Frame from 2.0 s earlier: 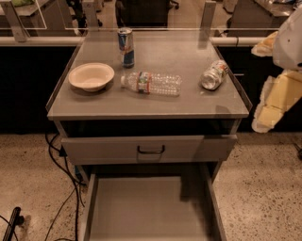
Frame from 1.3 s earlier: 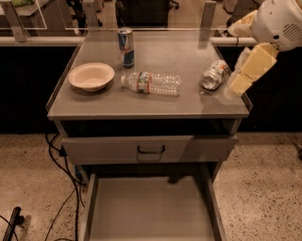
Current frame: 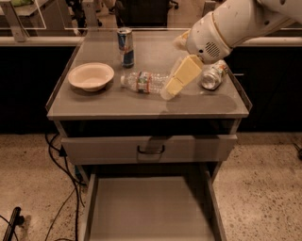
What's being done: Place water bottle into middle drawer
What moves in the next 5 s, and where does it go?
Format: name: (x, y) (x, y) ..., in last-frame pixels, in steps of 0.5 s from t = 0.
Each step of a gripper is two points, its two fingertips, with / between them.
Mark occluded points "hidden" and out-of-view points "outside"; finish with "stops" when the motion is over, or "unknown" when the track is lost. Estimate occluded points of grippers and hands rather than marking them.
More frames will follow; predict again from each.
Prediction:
robot gripper: (165, 97)/(174, 43) (164, 97)/(173, 44) (162, 96)/(173, 46) (161, 97)/(172, 49) (156, 102)/(167, 56) (152, 106)/(162, 62) (151, 104)/(159, 66) (151, 99)/(156, 72) (150, 94)/(154, 77) (150, 93)/(154, 76) (156, 90)/(160, 72)

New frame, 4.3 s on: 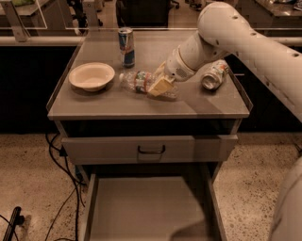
clear plastic water bottle: (150, 84) (153, 83) (162, 79) (171, 85) (180, 92) (185, 105) (181, 131) (178, 156) (179, 165) (169, 183) (160, 198)
robot gripper: (150, 93)/(154, 76) (153, 91)/(157, 74) (162, 87)/(167, 69) (170, 94)/(176, 74) (179, 102)/(186, 80) (183, 115)/(191, 93) (180, 142)/(188, 120) (178, 168)/(184, 146) (178, 176)/(184, 155) (167, 193)/(174, 173) (158, 208)/(166, 188)

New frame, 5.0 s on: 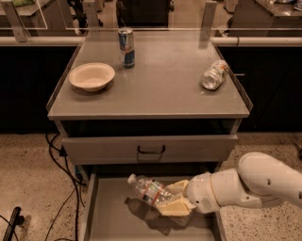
clear plastic water bottle: (160, 198) (157, 202) (158, 200) (155, 199) (154, 197) (156, 195) (157, 196) (157, 199) (157, 200) (156, 204) (152, 215)
robot gripper: (158, 208)/(166, 188) (156, 212)/(162, 193) (157, 208)/(162, 190) (155, 207)/(161, 190) (154, 205)/(159, 189) (157, 203)/(161, 188) (158, 203)/(163, 188) (158, 206)/(164, 192) (158, 206)/(163, 192) (158, 211)/(166, 191) (159, 219)/(171, 185)

